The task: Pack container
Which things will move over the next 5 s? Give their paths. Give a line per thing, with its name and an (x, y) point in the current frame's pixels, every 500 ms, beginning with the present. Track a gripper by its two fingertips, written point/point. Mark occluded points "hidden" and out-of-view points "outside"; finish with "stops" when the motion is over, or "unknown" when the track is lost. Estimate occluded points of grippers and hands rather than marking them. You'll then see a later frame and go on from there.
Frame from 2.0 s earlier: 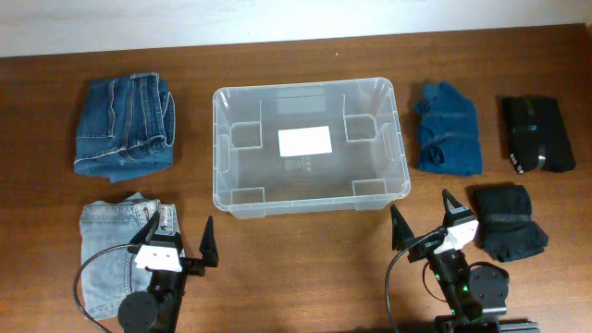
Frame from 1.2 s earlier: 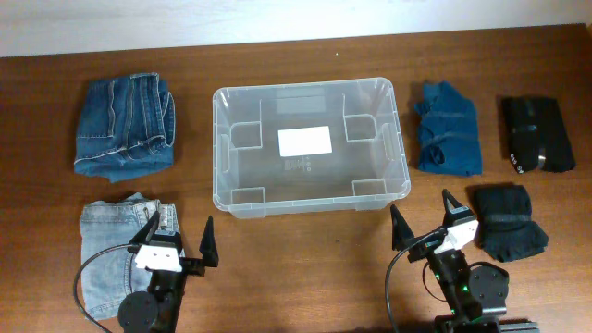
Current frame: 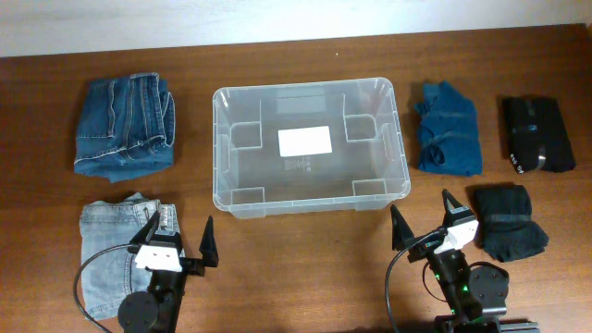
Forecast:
robot's left gripper: (160, 213)/(209, 218) (160, 213)/(209, 218) (159, 213)/(208, 218) (159, 213)/(209, 218) (160, 213)/(209, 218) (145, 216)/(195, 214) (139, 210)/(191, 208) (113, 195)/(173, 193) (74, 95)/(137, 97) (15, 98)/(67, 87) (45, 136)/(74, 121)

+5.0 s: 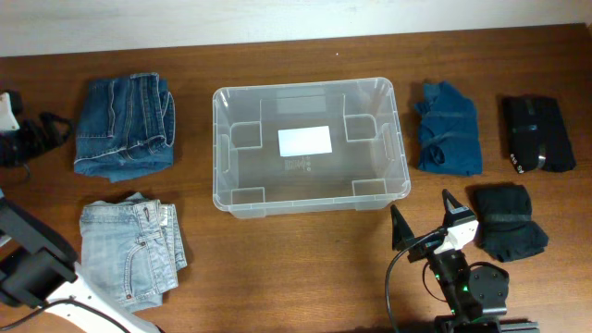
dark blue folded jeans: (126, 128) (126, 128) (126, 128) (127, 128) (127, 127) (128, 125) (89, 88) (92, 72) (106, 62) (122, 61) (140, 92)
robot's left gripper: (47, 138)/(75, 123) (67, 149)/(89, 133) (78, 155)/(99, 139) (97, 143)/(118, 130) (97, 142)/(118, 129) (102, 138)/(107, 135) (66, 96)/(68, 93) (113, 30)/(118, 30) (136, 38)/(143, 37) (98, 55)/(106, 52) (121, 82)/(128, 79)

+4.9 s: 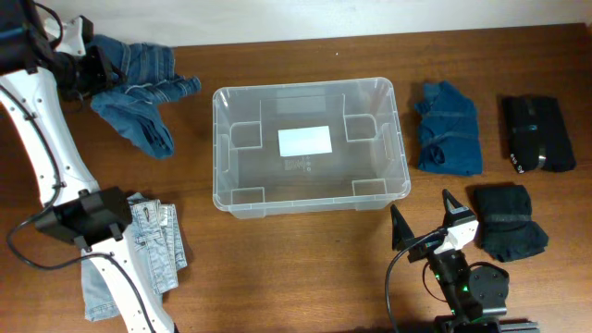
dark blue folded jeans: (139, 91) (144, 100) (139, 112) (125, 129) (121, 132) stops
robot's left gripper: (120, 81)/(127, 78) (127, 90)/(134, 87) (119, 101)/(125, 97) (74, 133)/(107, 111) (61, 105)/(95, 83) outside/(53, 50) (64, 202)/(142, 204) (130, 220)/(180, 219) (127, 227)/(174, 218) (114, 234)/(164, 221) (113, 234)/(164, 221)
robot's right gripper: (394, 206)/(437, 193) (394, 206)/(437, 193) (394, 206)/(437, 193) (394, 206)/(437, 193) (394, 206)/(437, 193) (394, 206)/(437, 193) (376, 222)/(412, 198) (401, 224)/(446, 200) (469, 175)/(537, 166) (492, 126)/(544, 125) (478, 129)/(510, 140)

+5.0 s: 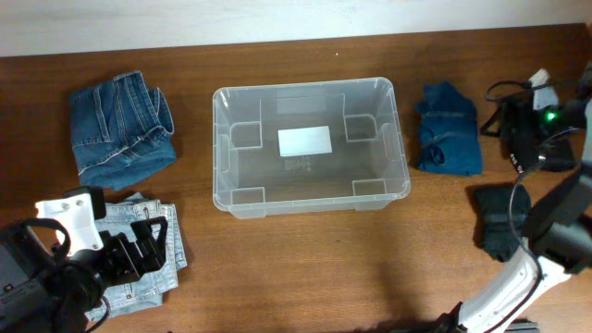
teal taped cloth bundle: (449, 130) (449, 130) (449, 130) (449, 130) (451, 128) (451, 108) (444, 67) (362, 77) (282, 108) (272, 133) (262, 147)
robot's right gripper: (478, 129)/(510, 140) (462, 137)/(488, 149) (445, 131)/(470, 139) (442, 133)/(464, 137) (446, 133)/(454, 136) (482, 103)/(483, 103) (462, 72)/(464, 72) (354, 86)/(355, 86) (290, 116)/(292, 116) (279, 140)/(280, 140) (265, 149)/(268, 149)

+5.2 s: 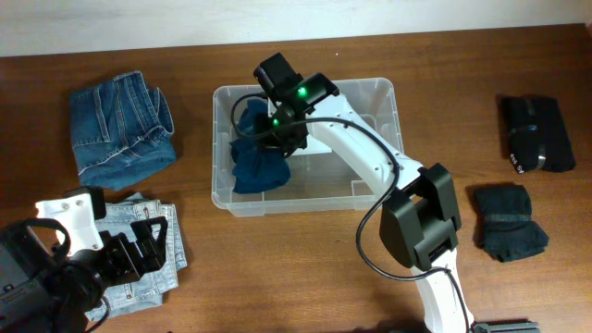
teal taped cloth bundle: (259, 149) (265, 156) (269, 156) (269, 156) (266, 156) stops
robot's right gripper: (262, 149)/(266, 149) (255, 150)/(281, 152) (293, 146)/(321, 144) (309, 155)/(318, 154) (292, 163)/(301, 162) (291, 167)/(303, 166) (300, 130)/(347, 124) (471, 88)/(532, 102) (590, 120)/outside (573, 126)/(585, 167) (565, 130)/(573, 170)

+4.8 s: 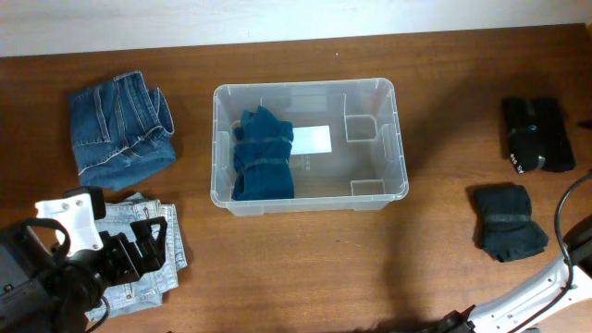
black cloth bundle with white print: (537, 134) (537, 134) (537, 134) (536, 134) (535, 133) (533, 128) (525, 127) (525, 127) (523, 124) (520, 122) (519, 120)
robot's right gripper: (575, 121)/(585, 161) (549, 133)/(558, 171) (531, 128)/(546, 164) (532, 131)/(546, 167) (532, 138)/(538, 155) (538, 128)/(538, 143) (545, 81)/(545, 106) (553, 114)/(576, 136) (530, 130)/(560, 148) (515, 125)/(543, 141) (509, 115)/(529, 133)

